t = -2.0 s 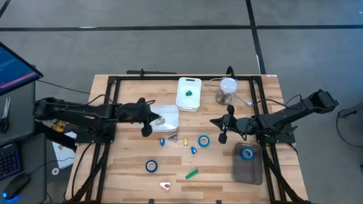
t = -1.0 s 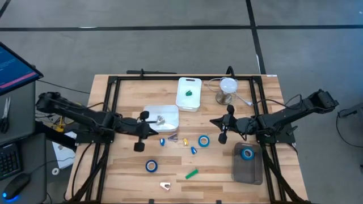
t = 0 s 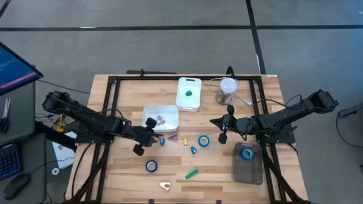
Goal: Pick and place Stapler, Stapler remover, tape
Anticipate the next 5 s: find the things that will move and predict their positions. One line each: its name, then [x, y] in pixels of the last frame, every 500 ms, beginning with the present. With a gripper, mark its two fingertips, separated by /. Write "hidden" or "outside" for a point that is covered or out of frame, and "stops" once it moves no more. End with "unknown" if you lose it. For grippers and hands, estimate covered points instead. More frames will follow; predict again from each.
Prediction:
robot's left gripper: [159, 138]/[157, 141] [158, 140]/[156, 143] [160, 138]/[158, 140] [160, 138]/[158, 140] [161, 139]/[160, 142] [162, 141]/[160, 144] [162, 140]/[161, 140] [162, 138]/[162, 139] [164, 138]/[162, 143] [166, 134]/[164, 138] [169, 140]/[165, 142]

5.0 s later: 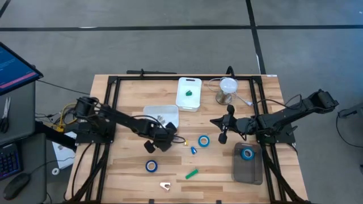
robot's left gripper: [169, 140]/[165, 142] [170, 141]/[167, 144] [170, 138]/[166, 143] [169, 139]/[166, 143] [168, 141]/[167, 142] [172, 126]/[171, 128] [181, 95]/[181, 97] [188, 92]/[188, 94] [185, 93]/[185, 95] stops

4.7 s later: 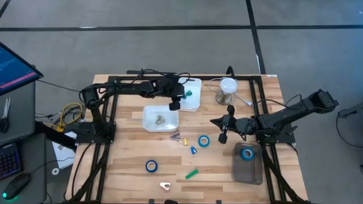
robot's left gripper: [183, 92]/[184, 97] [184, 96]/[184, 98] [170, 110]/[170, 111] [150, 110]/[150, 110] [146, 111]/[146, 111] stops
robot's right gripper: [210, 121]/[210, 121] [210, 121]/[210, 121] [210, 122]/[210, 122] [212, 122]/[212, 122] [204, 132]/[206, 130] [204, 141]/[209, 136] [204, 140]/[208, 136] [206, 140]/[209, 137] [207, 138]/[207, 138] [205, 133]/[205, 132] [219, 132]/[219, 131]

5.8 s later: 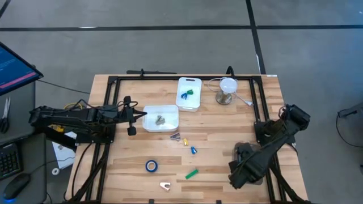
robot's right gripper: [250, 162]/[251, 161] [250, 162]/[250, 162] [249, 161]/[251, 161] [240, 164]/[246, 160] [209, 151]/[212, 148] [190, 144]/[192, 140] [185, 138]/[185, 134] [179, 139]/[179, 135] [176, 134]/[177, 130] stops

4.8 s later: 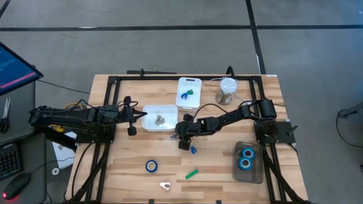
silver staple remover: [176, 137] [174, 139] [173, 137] [172, 130] [171, 122] stops
robot's right gripper: [176, 135]/[177, 131] [177, 132]/[177, 132] [172, 136]/[172, 136] [170, 118]/[170, 118] [175, 116]/[175, 116] [173, 117]/[173, 117] [171, 116]/[171, 116] [172, 122]/[173, 119] [188, 135]/[189, 133] [194, 141]/[197, 138] [195, 150]/[202, 145]

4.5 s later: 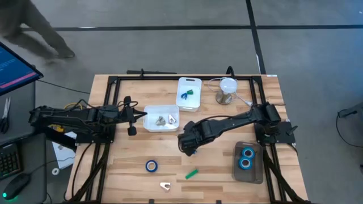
robot's right gripper: [194, 141]/[197, 138] [195, 150]/[202, 145] [189, 154]/[194, 149] [191, 155]/[195, 150] [189, 156]/[193, 152] [188, 157]/[193, 151] [190, 153]/[192, 150] [194, 143]/[195, 141] [190, 118]/[192, 116] [188, 97]/[189, 95] [190, 95]/[192, 93]

